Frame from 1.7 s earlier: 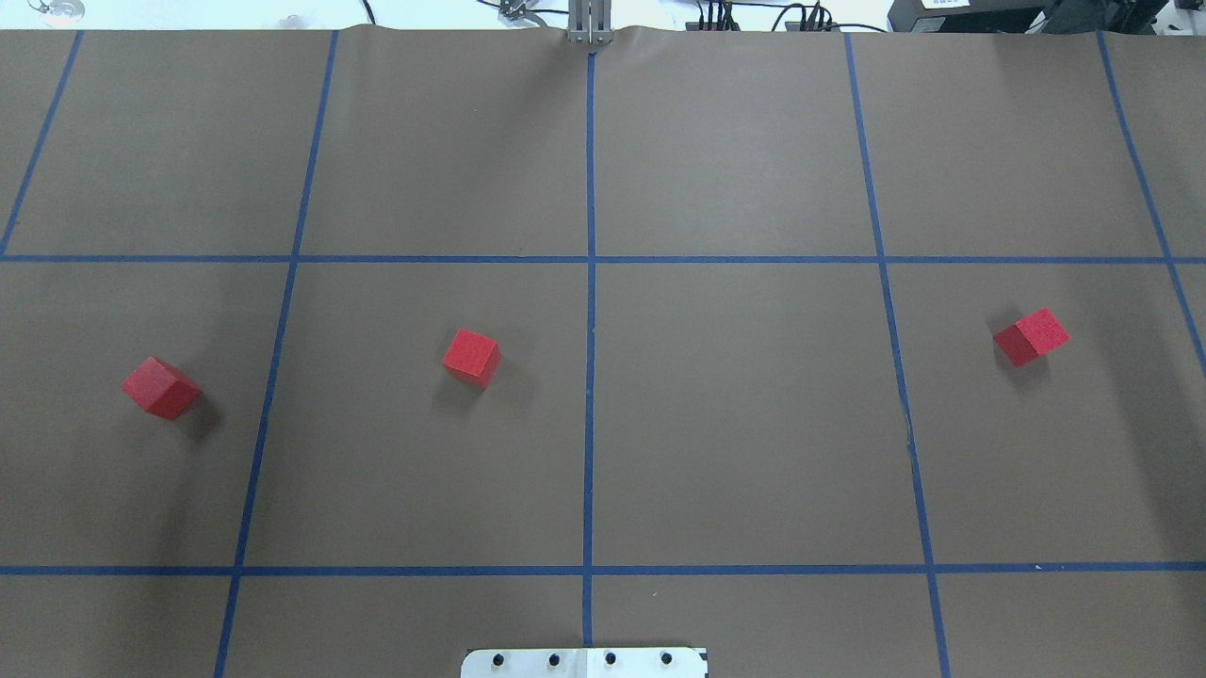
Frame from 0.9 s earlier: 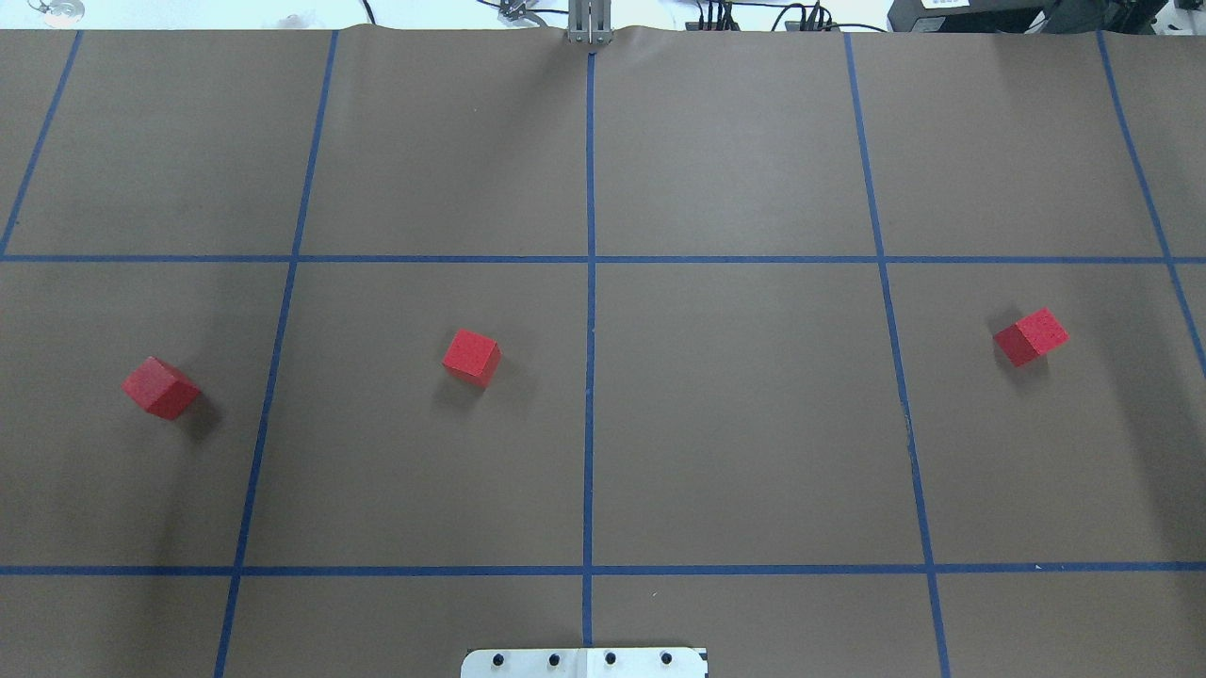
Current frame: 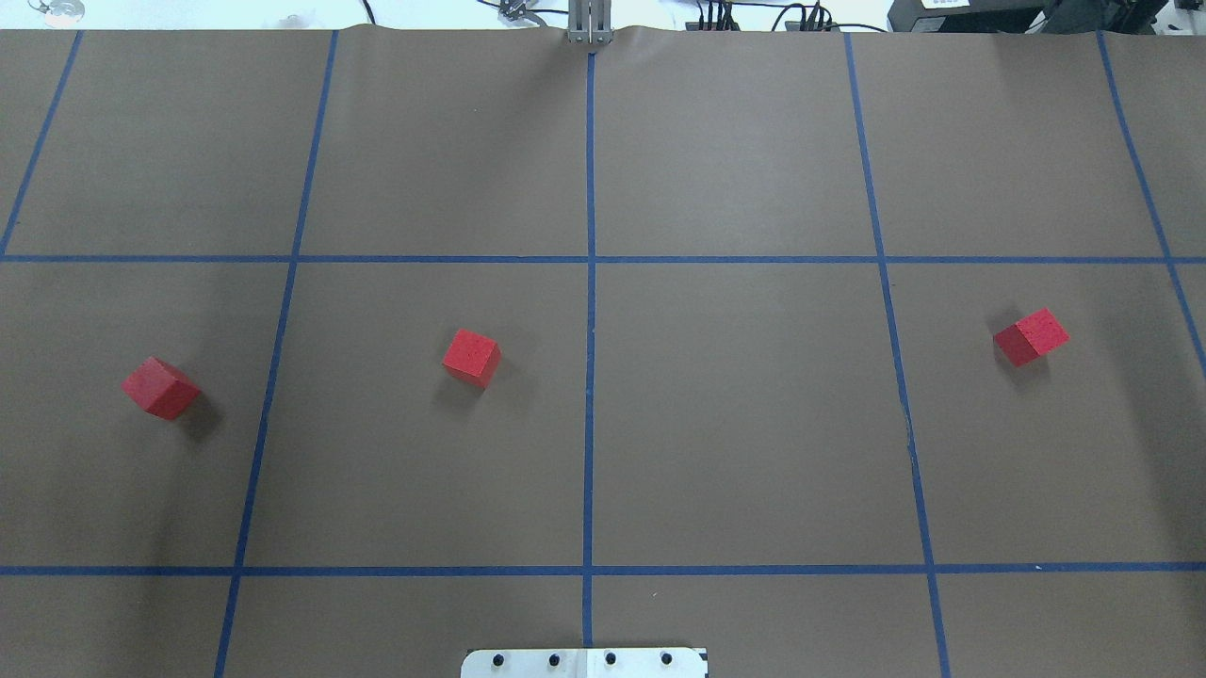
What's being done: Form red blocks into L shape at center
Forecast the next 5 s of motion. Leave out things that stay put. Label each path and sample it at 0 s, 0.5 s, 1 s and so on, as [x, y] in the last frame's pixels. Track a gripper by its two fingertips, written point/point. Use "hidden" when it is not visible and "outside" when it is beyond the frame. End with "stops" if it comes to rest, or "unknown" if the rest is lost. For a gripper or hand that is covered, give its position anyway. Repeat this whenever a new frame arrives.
red cube: [1031, 337] [1031, 337] [1031, 337] [1031, 337] [1031, 337] [1031, 337] [1031, 337] [1031, 337] [1029, 328] [984, 319] [881, 321]
robot's right gripper: outside outside outside [1142, 294]/outside [1046, 305]/[1110, 288] [1029, 322]/[1085, 294] [1015, 344]/[1068, 314] [1010, 349]/[1059, 320] [1015, 342]/[1045, 324] [1001, 315]/[1035, 298] [899, 305]/[938, 296]

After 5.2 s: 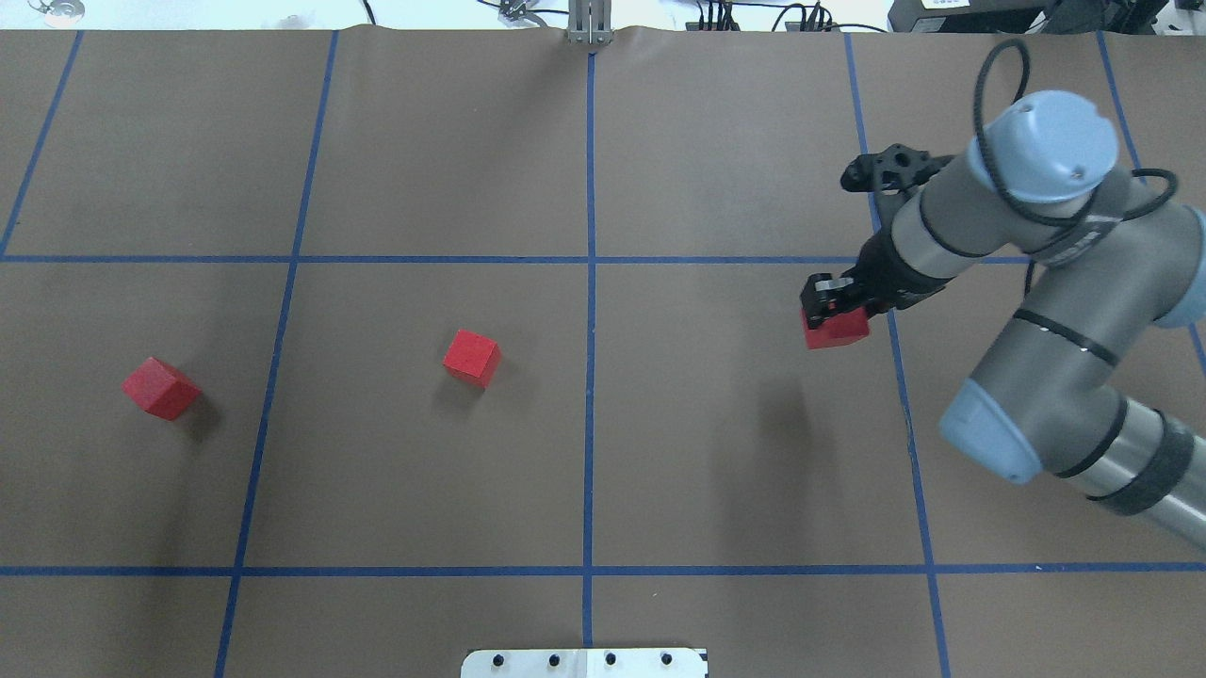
red cube: [835, 322] [682, 340] [606, 356] [595, 368] [586, 373] stops
robot's right gripper: [817, 322]/[858, 317] [648, 347]/[691, 348] [587, 351]/[628, 353] [575, 370]/[615, 372] [569, 373]/[609, 375] [570, 372]/[610, 374] [571, 372]/[611, 374] [569, 371]/[616, 374] [563, 367]/[621, 370] [561, 334]/[633, 340] [690, 287]/[767, 297]

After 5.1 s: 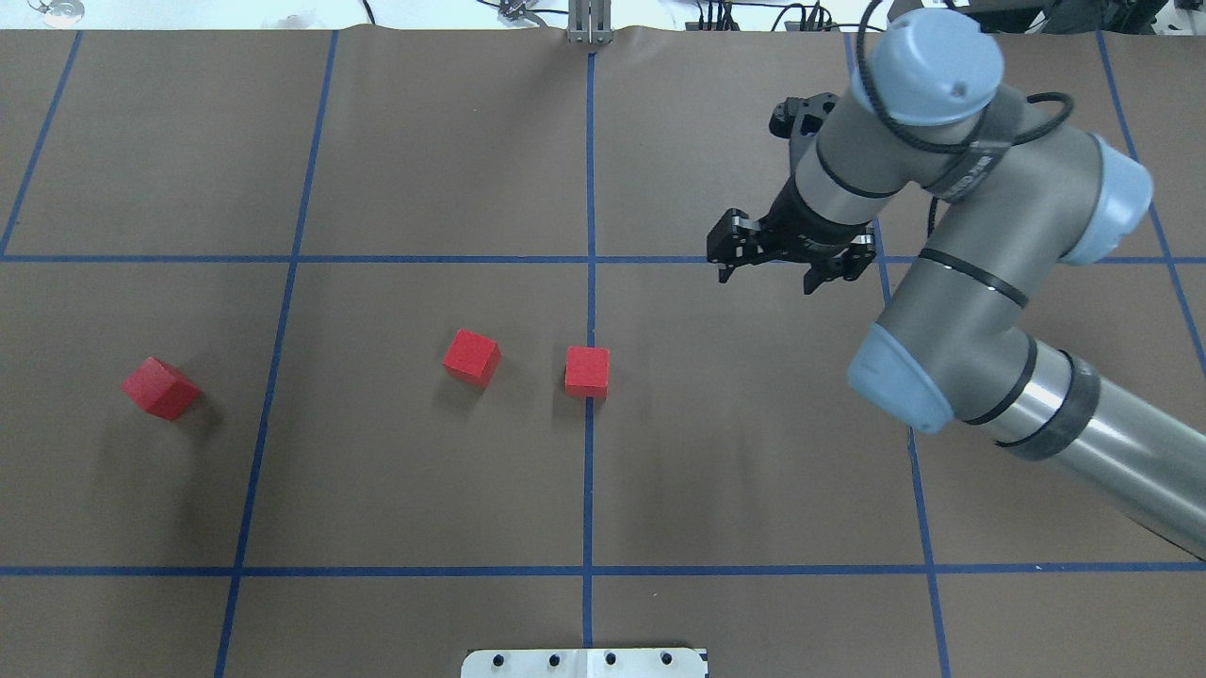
red cube: [471, 358] [471, 358] [471, 358] [471, 358] [471, 358] [471, 358] [471, 358] [471, 358] [512, 328] [561, 297] [579, 305]
robot's left gripper: outside [107, 288]/[165, 292] [307, 326]/[366, 344] [405, 347]/[466, 375] [437, 341]/[497, 370] [445, 339]/[504, 367] [446, 342]/[500, 367] [457, 346]/[492, 361] [479, 312]/[518, 323] [546, 289]/[587, 292] [565, 305]/[605, 307]
robot's right gripper: [724, 279]/[801, 288] [868, 263]/[946, 269] [951, 266]/[1029, 267] [962, 271]/[1040, 272] stops

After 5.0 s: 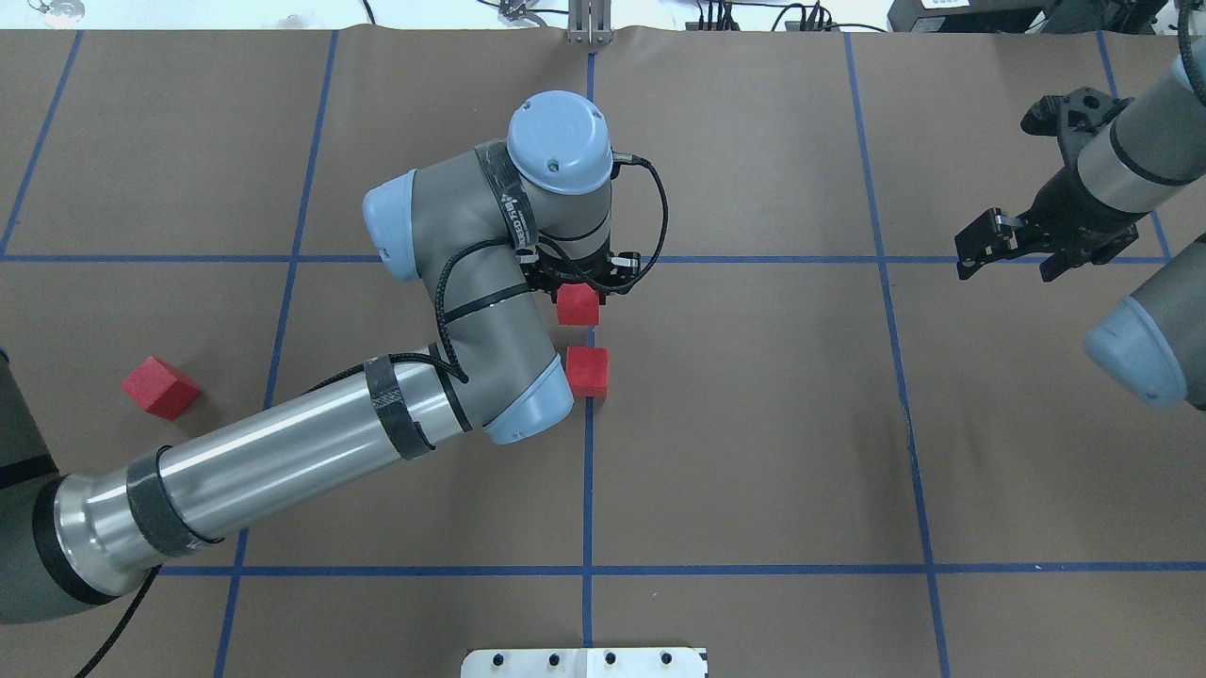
red cube: [579, 303] [587, 324] [590, 330] stops
robot's left gripper: [565, 304]/[605, 306] [571, 319]/[611, 321] [573, 325]/[613, 328] stops

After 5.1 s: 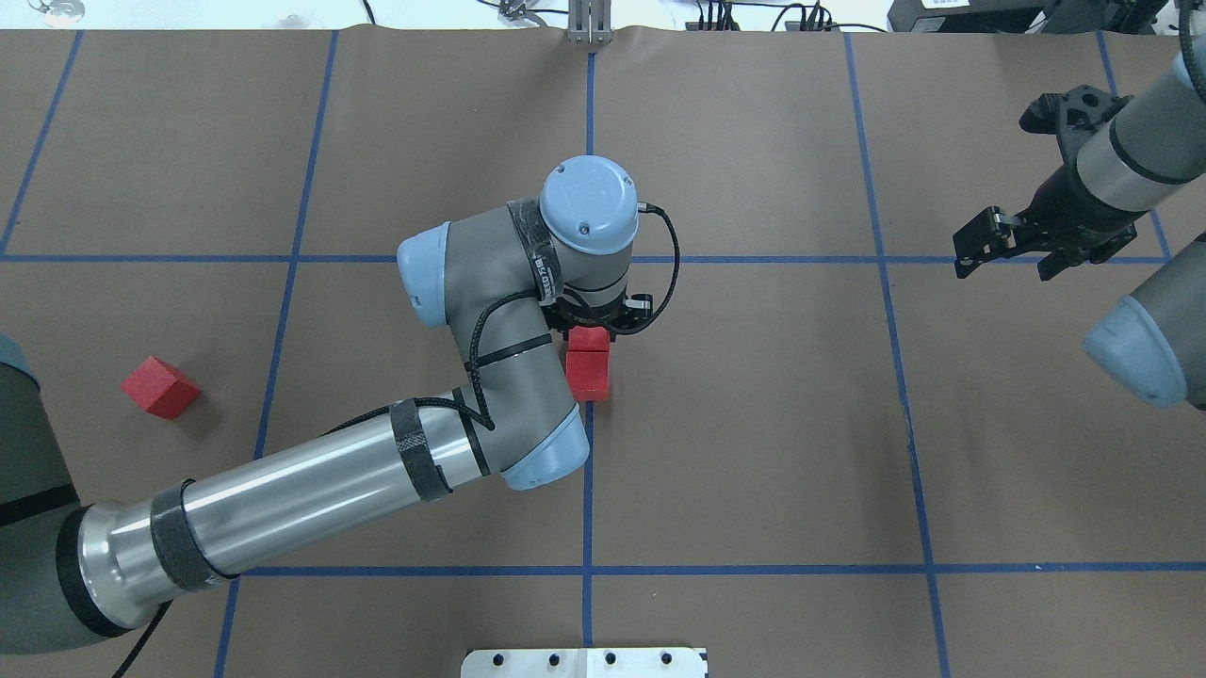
robot's left gripper: [571, 334]/[610, 335] [570, 334]/[610, 335] [570, 334]/[609, 336] [565, 333]/[617, 335] [561, 320]/[630, 323] [488, 314]/[563, 318] [226, 319]/[302, 330] [48, 348]/[127, 333] [85, 349]/[152, 303] [110, 371]/[173, 324] [111, 378]/[175, 331]

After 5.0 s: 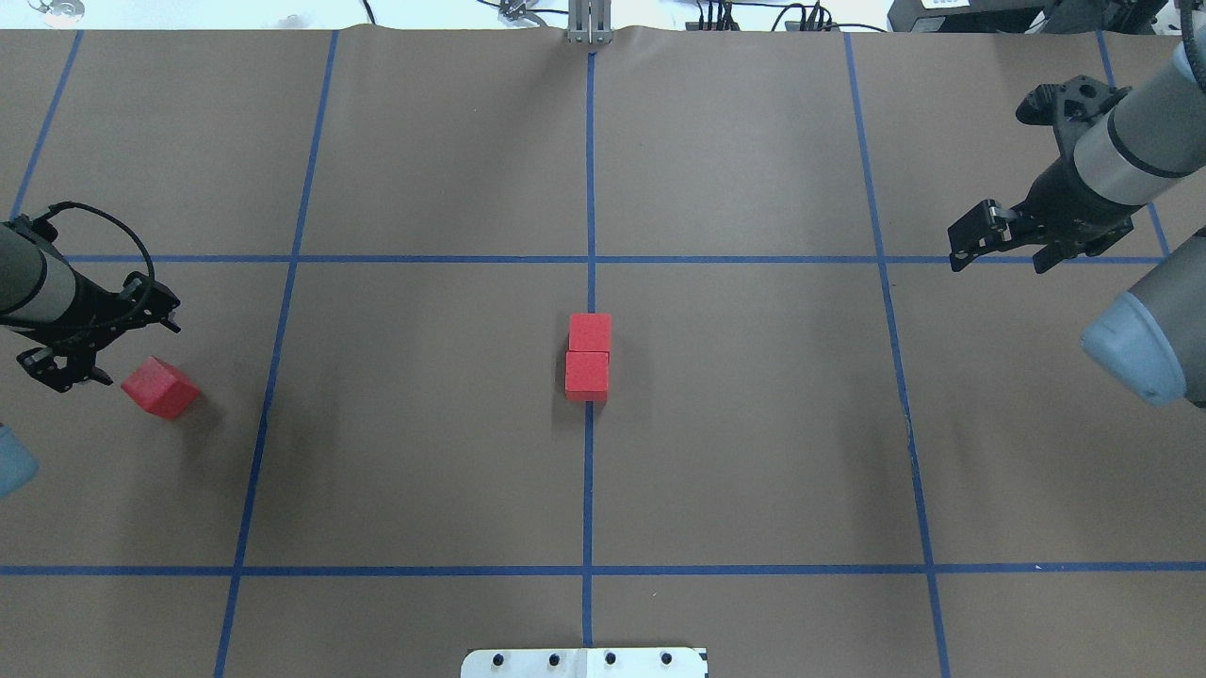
red cube: [162, 388] [162, 388] [162, 388] [166, 388] [235, 363] [359, 313] [442, 287] [496, 319] [510, 329] [522, 330] [534, 331]
robot's left gripper: [111, 377]/[175, 330] [113, 388]/[177, 341] [110, 401]/[175, 355] [132, 409]/[181, 372] [204, 383]/[239, 355] [337, 329]/[364, 296] [443, 308]/[460, 274] [493, 343]/[503, 308] [512, 355]/[520, 319] [537, 352]/[543, 316] [537, 350]/[544, 314]

